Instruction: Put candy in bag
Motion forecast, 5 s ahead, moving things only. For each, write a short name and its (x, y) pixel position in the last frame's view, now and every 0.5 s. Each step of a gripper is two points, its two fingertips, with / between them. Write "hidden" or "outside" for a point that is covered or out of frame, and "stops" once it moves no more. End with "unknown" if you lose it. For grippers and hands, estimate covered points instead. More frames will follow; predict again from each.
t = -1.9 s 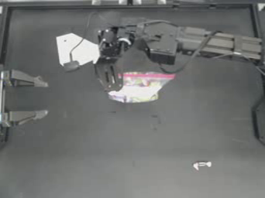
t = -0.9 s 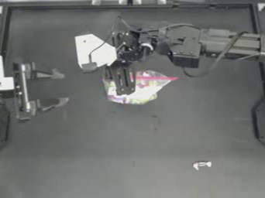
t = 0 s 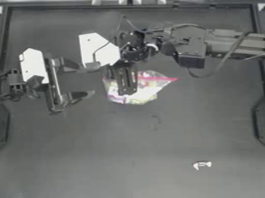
left gripper: (89, 70)/(95, 92) (97, 68)/(103, 90) (102, 68)/(107, 89) (105, 69)/(109, 86) (106, 71)/(109, 83) (107, 72)/(109, 83) (107, 73)/(109, 83) (107, 73)/(109, 83) (107, 75)/(108, 82) (107, 78)/(108, 80) (107, 78)/(108, 80)

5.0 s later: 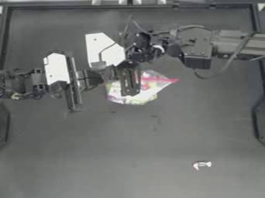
left gripper: (107, 78)/(108, 80) (107, 80)/(108, 82) (108, 83)/(108, 85) stops
right gripper: (110, 78)/(110, 80) (110, 80)/(110, 82) (112, 83)/(112, 85) (114, 85)/(114, 87) (123, 84)/(123, 86) (134, 82)/(134, 84) (144, 81)/(144, 83) (154, 80)/(154, 82) (164, 79)/(164, 81) (170, 79)/(171, 81) (175, 80)/(175, 82)

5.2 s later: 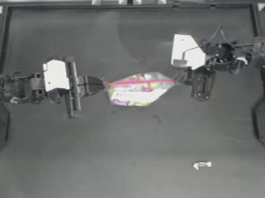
clear zip bag with pink seal: (139, 89) (141, 90) (140, 86) (138, 99) (137, 102) (136, 107) (135, 113) (134, 116) stops
left gripper: (108, 84)/(108, 86) (108, 82)/(108, 83) (105, 78)/(105, 79) (104, 87)/(104, 88) (104, 93)/(104, 94) (103, 99)/(103, 100) (104, 105)/(104, 106) (106, 109)/(106, 111) (108, 112)/(108, 113) (110, 113)/(110, 114) (111, 114)/(111, 116)
right gripper: (175, 80)/(175, 82) (178, 77)/(179, 79) (175, 77)/(176, 79) (171, 92)/(172, 94) (170, 96)/(170, 98) (169, 101)/(169, 103) (167, 105)/(168, 107) (164, 109)/(164, 111) (163, 112)/(163, 114) (162, 114)/(163, 116) (161, 115)/(161, 117)

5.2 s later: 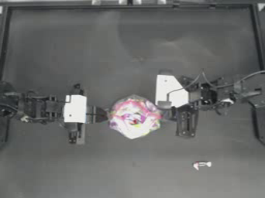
right gripper: (161, 116)/(161, 118) (160, 116)/(161, 118) (161, 114)/(161, 120) (157, 107)/(159, 127) (163, 103)/(164, 126) (181, 103)/(182, 126) (198, 111)/(199, 135) (205, 125)/(205, 149) (204, 139)/(205, 161) (203, 152)/(203, 172) (196, 156)/(197, 174)

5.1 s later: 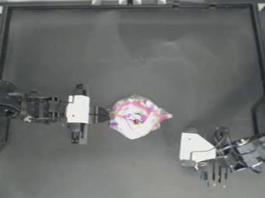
small wrapped candy: (202, 165) (202, 165) hidden hidden hidden (183, 131) (169, 123) (147, 119) (140, 119) stops
right gripper: (195, 156)/(196, 175) (195, 158)/(195, 173) (196, 161)/(196, 169) (193, 156)/(193, 160) (188, 145)/(188, 149) (184, 134)/(184, 138) (167, 121)/(167, 125) (146, 117)/(146, 121) (139, 117)/(139, 122) (137, 118)/(137, 122) (136, 115)/(136, 121)

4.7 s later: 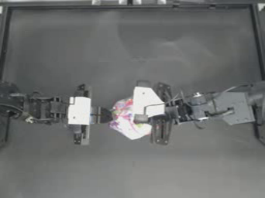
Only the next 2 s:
right gripper: (137, 117)/(137, 122) (136, 113)/(135, 121) (135, 109)/(134, 120) (138, 101)/(135, 118) (144, 97)/(141, 116)

